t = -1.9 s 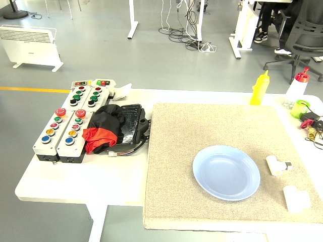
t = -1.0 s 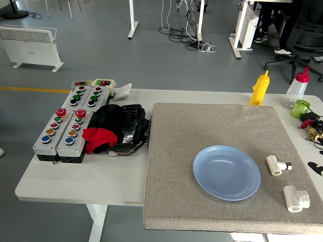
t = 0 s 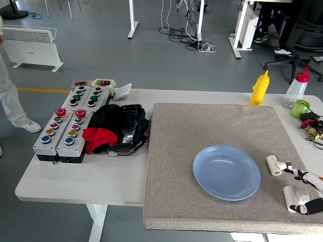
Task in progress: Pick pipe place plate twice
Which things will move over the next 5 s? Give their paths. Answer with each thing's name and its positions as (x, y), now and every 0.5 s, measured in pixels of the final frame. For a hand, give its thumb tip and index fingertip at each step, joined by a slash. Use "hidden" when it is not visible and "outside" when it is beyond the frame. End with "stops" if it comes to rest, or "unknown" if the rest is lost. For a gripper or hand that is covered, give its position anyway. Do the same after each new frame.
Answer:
large white pipe tee: (296, 199) (296, 199) (296, 198) (297, 198) (296, 193) (281, 174) (248, 160) (227, 154) (226, 155) (226, 158) (226, 160)
right robot hand: (290, 207)/(284, 170) (290, 209)/(283, 173) (291, 208)/(283, 178) (292, 206)/(282, 181) (291, 201)/(281, 178) (276, 182)/(268, 159) (244, 168)/(236, 145) (224, 163)/(215, 141) (222, 163)/(214, 141) (224, 165)/(217, 141) (228, 166)/(221, 139)

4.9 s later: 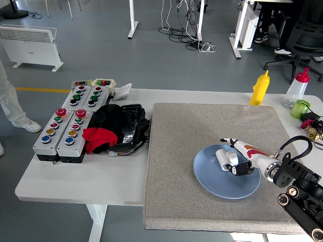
white pipe tee with metal end: hidden (277, 165) (277, 165) (277, 165) (277, 165) (277, 165) (281, 168) (271, 156) (252, 159) (236, 169) (234, 174)
right robot hand: (226, 166)/(220, 140) (233, 166)/(226, 137) (261, 168)/(253, 138) (267, 176)/(257, 148) (272, 175)/(262, 148) (274, 176)/(263, 156) (277, 177)/(267, 161) (266, 164)/(256, 149) (248, 167)/(238, 152) (233, 179)/(221, 163) (232, 184)/(218, 166)

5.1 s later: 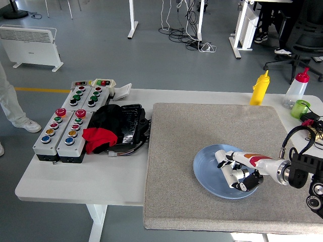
white pipe tee with metal end: (234, 175) (224, 182) stops
right robot hand: (232, 185)/(218, 167) (233, 183)/(218, 163) (233, 173)/(219, 148) (258, 135)/(265, 107) outside outside outside outside outside outside outside

